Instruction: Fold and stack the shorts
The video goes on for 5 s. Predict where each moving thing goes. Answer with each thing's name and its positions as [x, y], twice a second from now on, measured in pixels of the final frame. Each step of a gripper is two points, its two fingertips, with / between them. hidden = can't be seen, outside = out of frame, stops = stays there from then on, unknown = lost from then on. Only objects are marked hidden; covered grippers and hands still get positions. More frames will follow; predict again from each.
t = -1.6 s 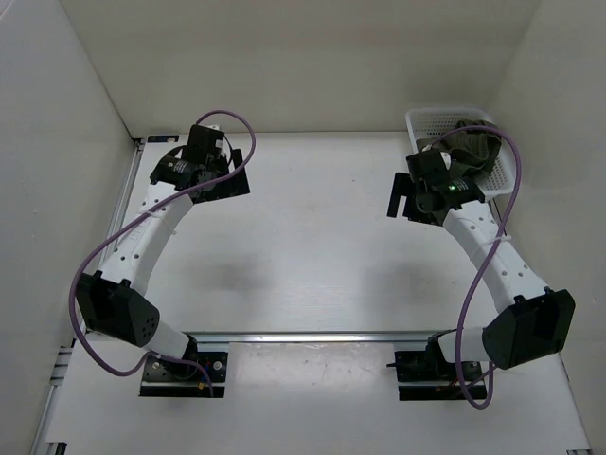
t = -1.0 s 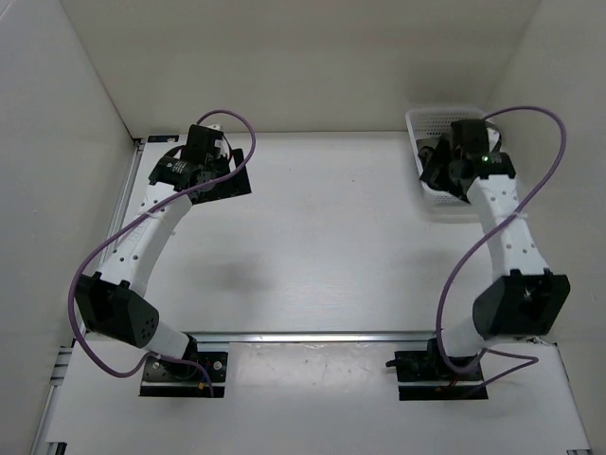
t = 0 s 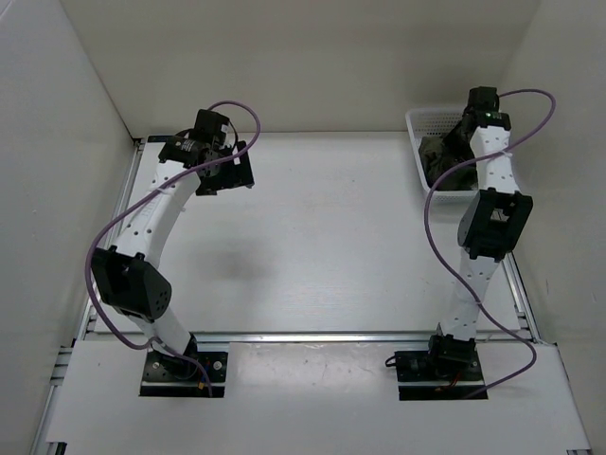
olive green shorts: [454, 161] [402, 208] [358, 243] [354, 244] [352, 235] [330, 189] [311, 166] [311, 208] [311, 207] [311, 206] [306, 199]
robot's left gripper: [218, 192]/[250, 185] [215, 190]/[247, 183] [232, 212]/[264, 207] [277, 248]/[307, 251] [301, 256]/[302, 256] [256, 149]/[257, 149] [272, 192]/[292, 190] [230, 221]/[249, 213] [210, 238]/[231, 221] [217, 227]/[228, 216] [225, 221]/[225, 221]
robot's right gripper: [446, 154]/[446, 154] [407, 120]/[407, 120] [333, 254]/[361, 253] [372, 255]/[402, 267] [392, 258]/[403, 264] [375, 123]/[375, 123] [384, 106]/[405, 118] [378, 214]/[401, 224] [355, 246]/[372, 263] [345, 245]/[359, 262] [352, 244]/[352, 244]

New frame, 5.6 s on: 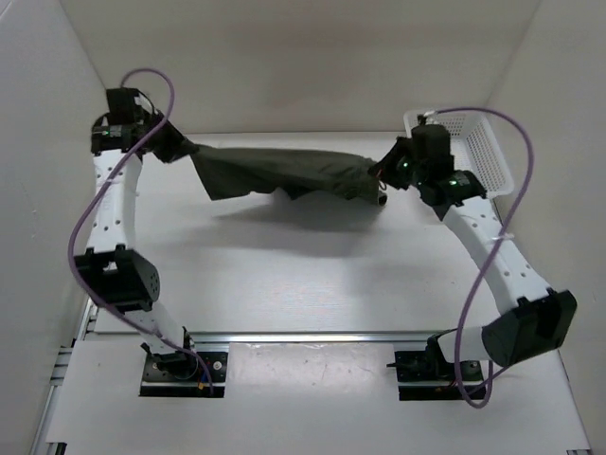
olive green shorts: [286, 173] [294, 180] [287, 210] [283, 225] [285, 214] [280, 197] [267, 176] [278, 234] [279, 227] stops
robot's left gripper: [196, 148]/[196, 148] [133, 114]/[133, 114] [145, 122]/[145, 122] [201, 167]/[201, 167] [208, 150]/[208, 150] [185, 138]/[185, 138] [104, 131]/[104, 131] [139, 129]/[139, 129] [190, 156]/[207, 144] [190, 210]/[209, 197] [213, 269]/[232, 255]
robot's right gripper: [372, 169]/[372, 169] [433, 159]/[433, 159] [423, 189]/[423, 189] [362, 196]/[362, 196] [363, 168]/[363, 168] [380, 159]/[380, 159] [436, 166]/[436, 166] [412, 184]/[412, 184] [354, 164]/[381, 170] [361, 204]/[386, 211] [356, 236]/[377, 246]

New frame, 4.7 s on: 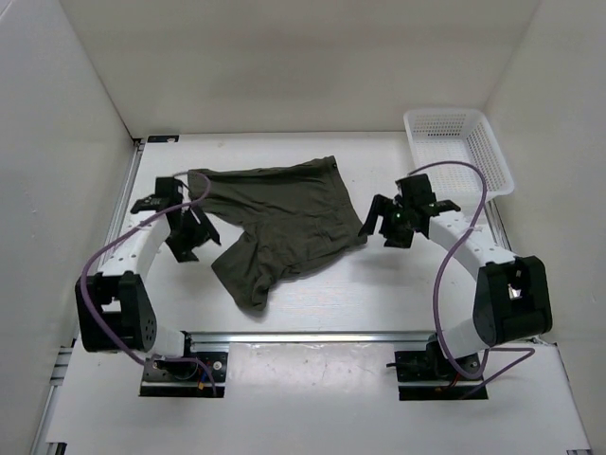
olive green shorts: [279, 223] [279, 223] [277, 223] [279, 222] [279, 222] [279, 222] [283, 218] [292, 237] stops
robot's left gripper: [198, 258]/[219, 243] [223, 274]/[235, 265] [216, 254]/[216, 254] [184, 237]/[205, 220] [213, 281]/[234, 266] [230, 282]/[231, 282] [222, 266]/[222, 266] [208, 297]/[233, 275] [225, 196]/[225, 196] [227, 204]/[227, 204] [213, 209]/[214, 209]
robot's right gripper: [360, 234]/[384, 243] [352, 239]/[371, 250] [357, 231]/[357, 231] [365, 231]/[365, 231] [360, 236]/[376, 243] [359, 246]/[370, 253] [368, 244]/[368, 244] [374, 267]/[399, 279] [371, 212]/[371, 212] [346, 182]/[346, 182] [343, 180]/[343, 180]

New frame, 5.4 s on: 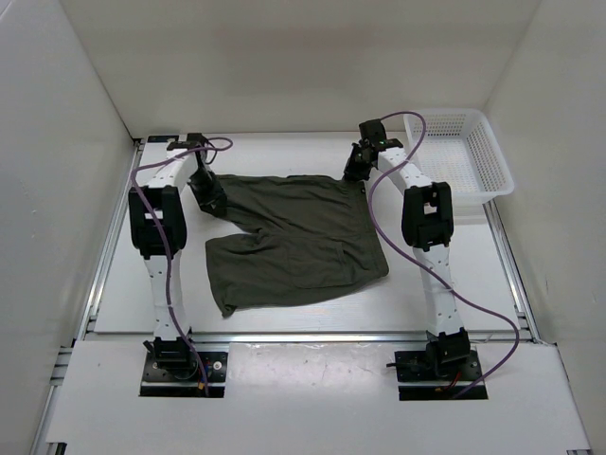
olive green shorts: [294, 241] [293, 241] [292, 241] [292, 241] [292, 241] [292, 241] [292, 241] [293, 234] [287, 208] [286, 192] [286, 191]
robot's left gripper: [217, 216]/[226, 211] [221, 217]/[221, 217] [213, 232]/[213, 232] [197, 231]/[222, 218] [213, 306]/[238, 289] [222, 311]/[241, 297] [231, 308]/[231, 308] [232, 293]/[232, 293] [220, 211]/[220, 211] [220, 161]/[220, 161] [207, 179]/[224, 169]
robot's right gripper: [344, 180]/[344, 180] [348, 181]/[348, 181] [348, 181]/[348, 181] [349, 171]/[366, 179] [368, 231]/[386, 239] [376, 278]/[392, 293] [373, 278]/[386, 294] [376, 275]/[376, 275] [379, 204]/[379, 204] [362, 162]/[362, 162] [357, 162]/[370, 171]

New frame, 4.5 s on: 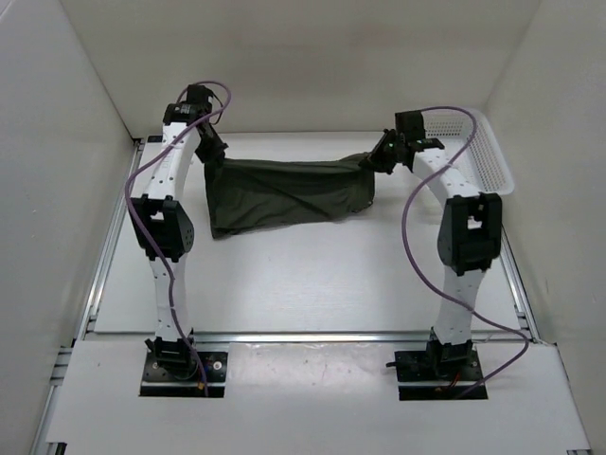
olive green shorts: [286, 192] [286, 191] [286, 191] [285, 194] [283, 196] [283, 198] [288, 214] [296, 243] [301, 251] [316, 249] [327, 247]
robot's left gripper: [219, 164]/[219, 164] [207, 178]/[226, 166] [209, 214]/[232, 200] [223, 207]/[223, 207] [206, 238]/[231, 225] [219, 240]/[226, 236] [216, 239]/[216, 239] [202, 271]/[226, 257] [198, 240]/[221, 226] [208, 238]/[220, 231] [243, 252]/[243, 252]
robot's right gripper: [363, 165]/[363, 165] [356, 159]/[369, 169] [355, 185]/[374, 198] [355, 196]/[359, 198] [353, 195]/[356, 197] [348, 191]/[366, 203] [360, 217]/[361, 218] [370, 269]/[391, 278] [365, 272]/[380, 280] [392, 255]/[394, 256] [404, 230]/[406, 230]

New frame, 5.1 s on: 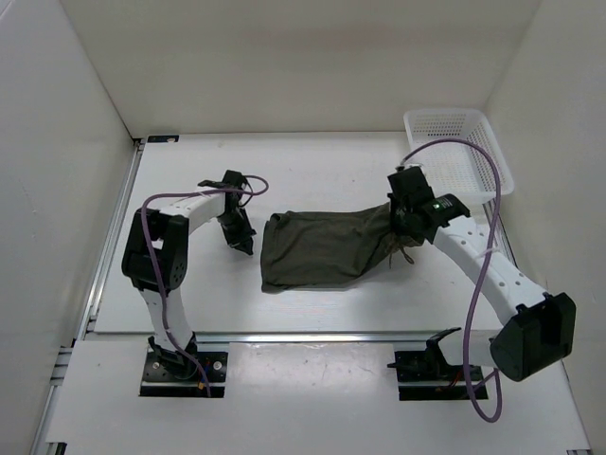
olive green shorts: [328, 246] [316, 247] [300, 249] [296, 247] [296, 246] [295, 245] [272, 247] [264, 251] [259, 254] stops
robot's left gripper: [251, 253]/[251, 253] [256, 253]/[256, 253] [251, 255]/[253, 254] [230, 238]/[237, 234] [267, 227]/[295, 221] [298, 225]/[299, 225] [269, 218]/[271, 217] [241, 252]/[268, 237] [228, 263]/[250, 244] [224, 264]/[245, 243] [224, 269]/[245, 249]
robot's right gripper: [397, 227]/[399, 227] [350, 221]/[351, 220] [280, 223]/[293, 212] [319, 206]/[331, 202] [331, 219]/[357, 220] [363, 227]/[387, 233] [372, 222]/[396, 229] [373, 227]/[397, 234] stops

